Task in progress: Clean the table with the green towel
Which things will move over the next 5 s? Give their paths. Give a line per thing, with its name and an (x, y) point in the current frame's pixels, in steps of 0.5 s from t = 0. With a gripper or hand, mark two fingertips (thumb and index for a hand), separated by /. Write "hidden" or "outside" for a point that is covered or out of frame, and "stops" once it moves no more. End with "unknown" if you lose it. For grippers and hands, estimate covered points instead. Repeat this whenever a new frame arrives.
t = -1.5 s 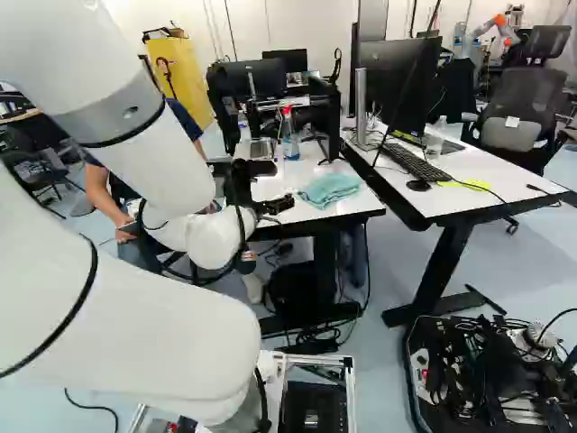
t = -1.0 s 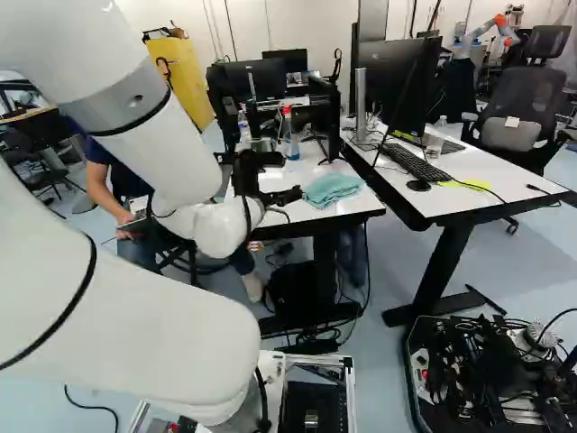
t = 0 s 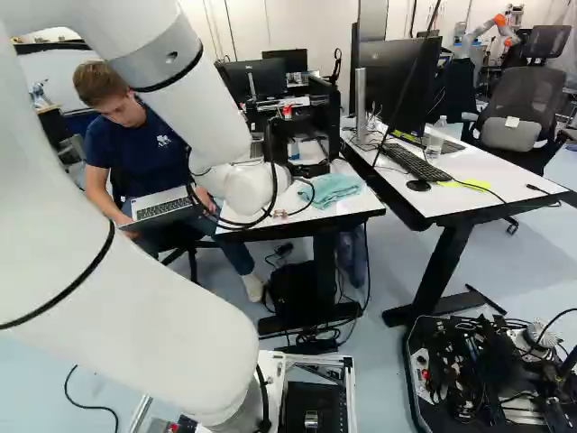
robot gripper: (319, 162)/(331, 169) (321, 160)/(337, 167) (323, 158)/(344, 166) (323, 157)/(348, 166) (321, 159)/(349, 169) (319, 161)/(349, 172) (317, 167)/(350, 177) (313, 178)/(350, 184) (316, 184)/(343, 187) (326, 185)/(335, 187) (329, 182)/(334, 182)

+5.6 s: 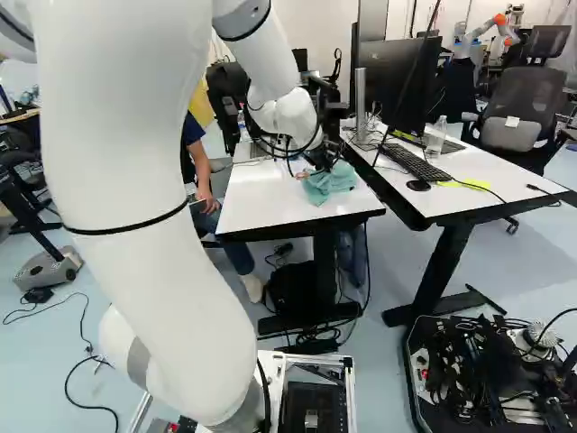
green towel: (329, 181) (317, 175) (306, 168) (301, 167) (297, 166) (294, 166) (293, 168) stops
robot gripper: (325, 171)/(331, 171) (315, 164)/(320, 164) (304, 157)/(309, 157) (299, 156)/(304, 156) (294, 155)/(300, 155) (291, 156)/(297, 156) (291, 161)/(297, 161) (291, 167)/(297, 167) (291, 170)/(296, 170) stops
human hand on the right: (196, 197)/(204, 213) (196, 197)/(204, 214) (196, 198)/(204, 215) (200, 198)/(207, 213) (205, 198)/(211, 211) (207, 198)/(213, 209) outside outside outside outside outside

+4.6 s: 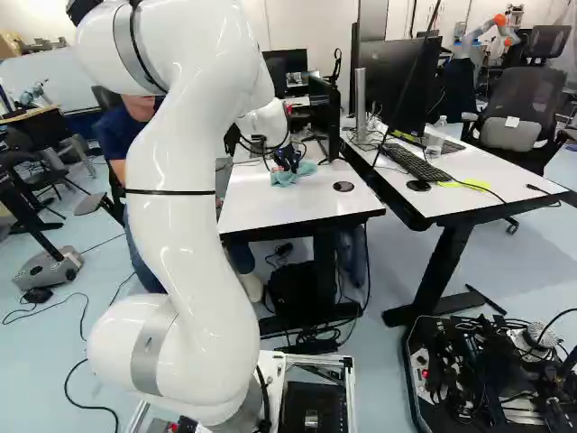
human hand on the left: outside outside outside outside (130, 209)/(126, 218) (135, 224)/(137, 232) outside outside outside (137, 222)/(139, 233) (140, 220)/(142, 231)

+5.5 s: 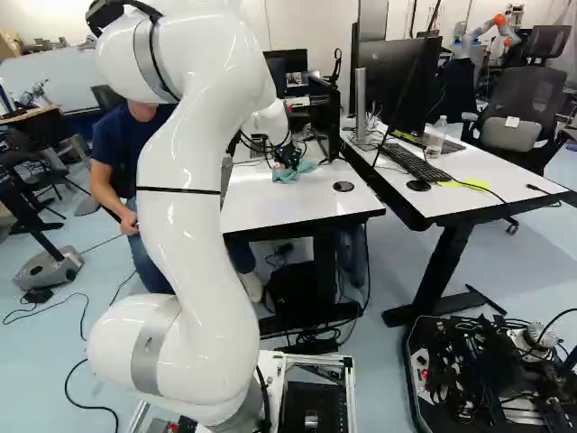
green towel: (293, 170) (291, 175) (289, 179) (289, 176) (289, 174) (287, 177) (286, 180) (286, 181) (287, 179) (287, 174) (289, 169)

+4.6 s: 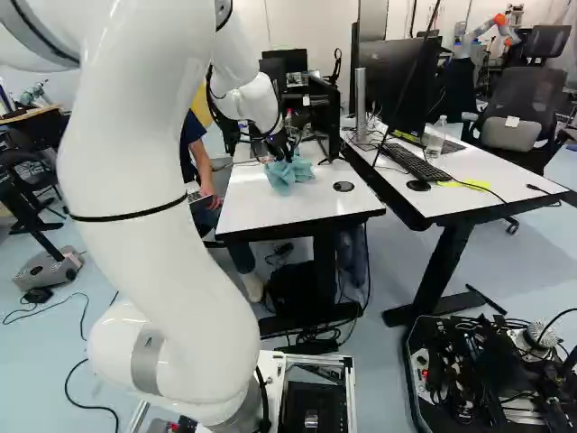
robot gripper: (288, 163)/(293, 163) (288, 158)/(294, 158) (289, 158)/(295, 158) (290, 161)/(296, 161) (291, 164)/(297, 164) (292, 164)/(297, 164) (292, 165)/(297, 165) (291, 167)/(297, 167) (292, 169)/(297, 169) (293, 171)/(298, 171) (294, 174)/(299, 174)

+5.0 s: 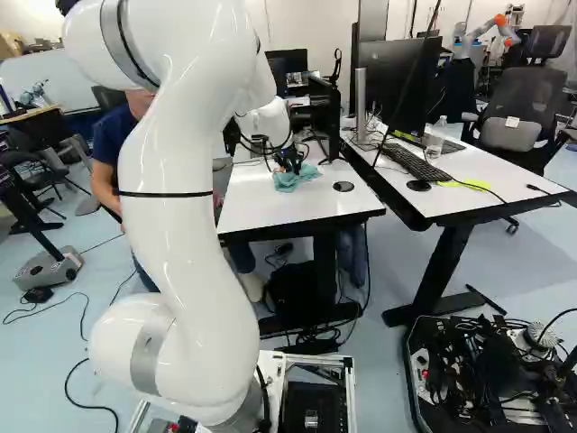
green towel: (295, 177) (299, 171) (297, 168) (291, 169) (287, 173) (285, 178) (284, 181) (284, 184) (284, 186) (286, 183) (287, 178)

